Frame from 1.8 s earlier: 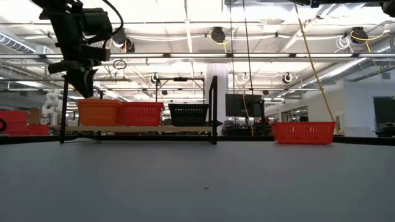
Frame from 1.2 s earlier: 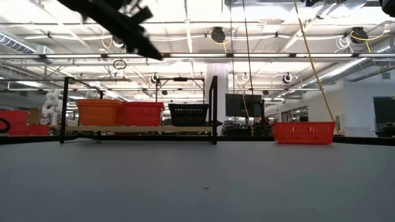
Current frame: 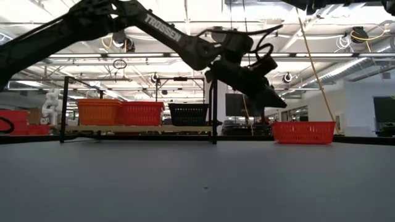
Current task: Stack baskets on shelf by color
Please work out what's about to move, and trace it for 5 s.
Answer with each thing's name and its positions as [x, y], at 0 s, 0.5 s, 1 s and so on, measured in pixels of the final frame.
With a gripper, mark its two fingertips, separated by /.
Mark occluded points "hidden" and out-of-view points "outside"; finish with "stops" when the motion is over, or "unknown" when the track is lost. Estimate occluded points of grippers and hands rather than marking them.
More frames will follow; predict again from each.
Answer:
red plastic basket: [303, 133] [303, 133] [303, 131] [304, 130] [299, 130] [275, 129] [276, 132] [281, 131] [279, 111] [284, 118] [288, 127]
robot's left gripper: [285, 100]/[287, 103] [286, 108]/[290, 110] [284, 124]/[287, 125] [284, 131]/[285, 131] [286, 110]/[286, 111] [228, 119]/[225, 119] [241, 109]/[233, 110] [245, 112]/[231, 117] [254, 125]/[240, 131] [265, 117]/[252, 124] [269, 108]/[257, 116]
robot's right gripper: outside outside outside/[273, 0] outside outside outside outside outside stops

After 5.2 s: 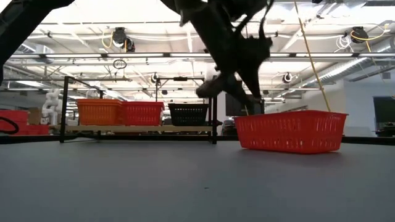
red plastic basket: [291, 131] [291, 131] [291, 131] [291, 131] [289, 132] [291, 127] [245, 86] [200, 46] [167, 36] [153, 73] [146, 89]
robot's left gripper: [260, 97]/[251, 105] [263, 84]/[270, 79] [325, 77]/[341, 72] [325, 99]/[342, 95] [313, 114]/[329, 113] [310, 124]/[317, 125] [284, 63]/[284, 62] [195, 6]/[194, 6] [150, 45]/[150, 45] [139, 85]/[138, 85] [140, 88]/[139, 88]

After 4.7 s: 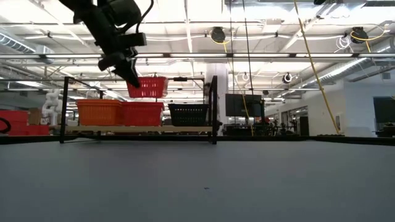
red plastic basket: [147, 88] [145, 90] [146, 91] [145, 92] [144, 94] [142, 112] stops
robot's left gripper: [140, 87]/[140, 88] [140, 88]/[139, 88] [139, 87]/[139, 88] [140, 86]/[138, 90] [141, 83]/[140, 87] [142, 88]/[140, 93] [149, 58]/[149, 60] [109, 64]/[117, 48] outside outside outside

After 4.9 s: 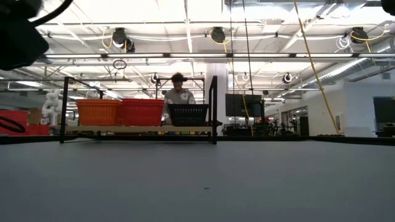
black plastic basket: hidden [28, 85] [137, 33] [166, 51] [182, 76] [185, 89] [185, 93] [187, 105] [188, 113] stops
robot's left gripper: outside [8, 33]/[9, 31] [129, 1]/[129, 1] [177, 36]/[177, 36] [182, 77]/[182, 77] [185, 88]/[185, 89] [184, 89]/[185, 89] [182, 88]/[185, 90] [183, 62]/[186, 64] [164, 47]/[166, 44] [123, 40]/[123, 35]
robot's right gripper: outside outside outside outside outside outside outside outside outside outside [289, 15]/[288, 19]

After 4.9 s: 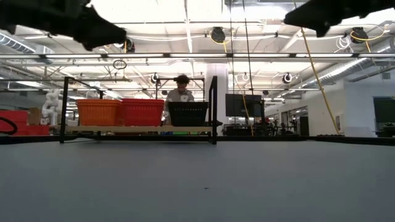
robot's left gripper: [128, 38]/[128, 33] [113, 53]/[112, 49] [112, 65]/[112, 61] [105, 58]/[101, 54] [101, 63]/[97, 59] [103, 71]/[100, 70] stops
robot's right gripper: [282, 15]/[282, 18] [298, 18]/[296, 21] [293, 40]/[292, 42] [302, 43]/[301, 45] [305, 43]/[304, 44] [304, 49]/[302, 51] stops

